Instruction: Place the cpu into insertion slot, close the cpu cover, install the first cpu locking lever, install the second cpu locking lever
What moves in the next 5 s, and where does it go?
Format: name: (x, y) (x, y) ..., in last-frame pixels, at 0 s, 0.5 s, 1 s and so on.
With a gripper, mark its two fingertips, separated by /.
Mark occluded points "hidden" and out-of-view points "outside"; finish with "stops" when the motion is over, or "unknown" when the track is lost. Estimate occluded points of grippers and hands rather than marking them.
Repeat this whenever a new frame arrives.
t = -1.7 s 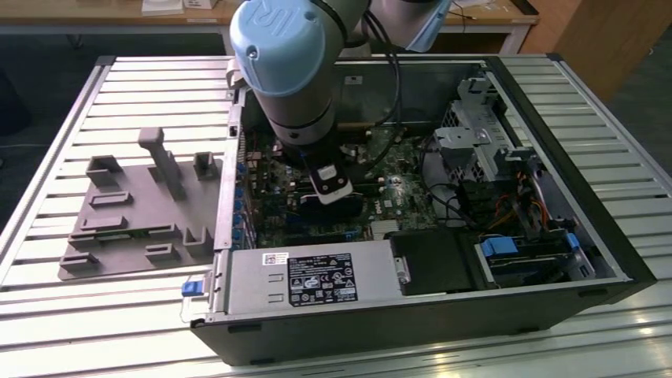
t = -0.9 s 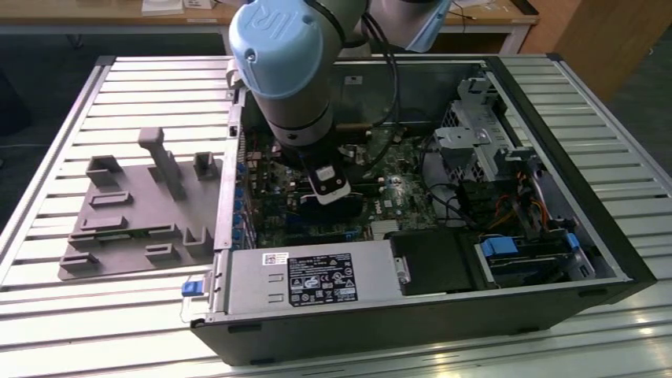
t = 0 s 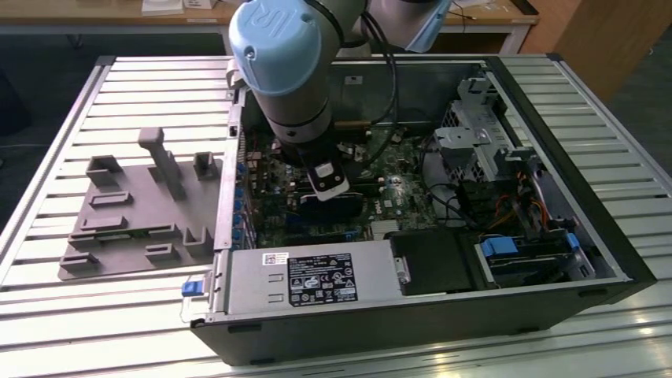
gripper: (321, 176)/(320, 176) (321, 174)/(320, 174) (321, 171)/(321, 171) (321, 167)/(321, 167) (321, 163)/(321, 163) (321, 160)/(321, 160) (322, 160)/(322, 160) (324, 163)/(324, 163) (330, 162)/(330, 162) (335, 162)/(335, 162) (337, 164)/(337, 164)

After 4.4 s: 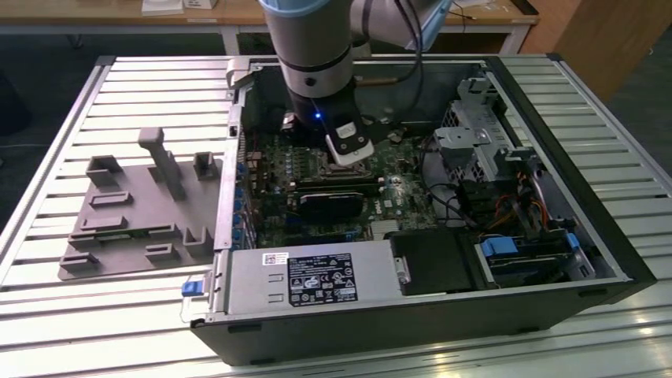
gripper: (335, 162)/(335, 162) (337, 163)/(337, 163) (338, 167)/(338, 167) (338, 170)/(338, 170) (337, 174)/(337, 174) (333, 175)/(333, 175) (329, 177)/(329, 177) (326, 179)/(326, 179) (324, 179)/(324, 179) stops

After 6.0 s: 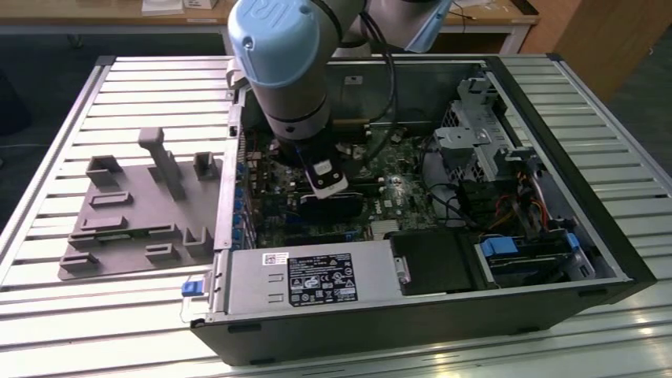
gripper: (319, 178)/(319, 178) (319, 176)/(319, 176) (319, 177)/(319, 177) (319, 175)/(319, 175) (319, 173)/(319, 173) (319, 172)/(319, 172) (319, 174)/(319, 174) (324, 173)/(324, 173) (332, 173)/(331, 173) (336, 172)/(336, 172) (340, 171)/(340, 171)

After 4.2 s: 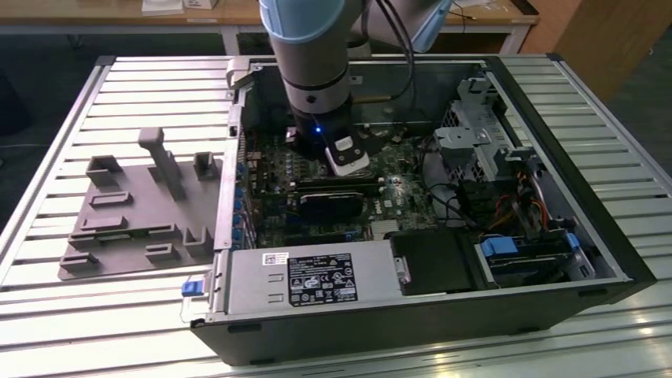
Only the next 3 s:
gripper: (334, 173)/(334, 173) (338, 172)/(338, 172) (341, 171)/(341, 171) (344, 168)/(344, 168) (345, 162)/(345, 162) (345, 160)/(344, 160) (345, 156)/(345, 156)

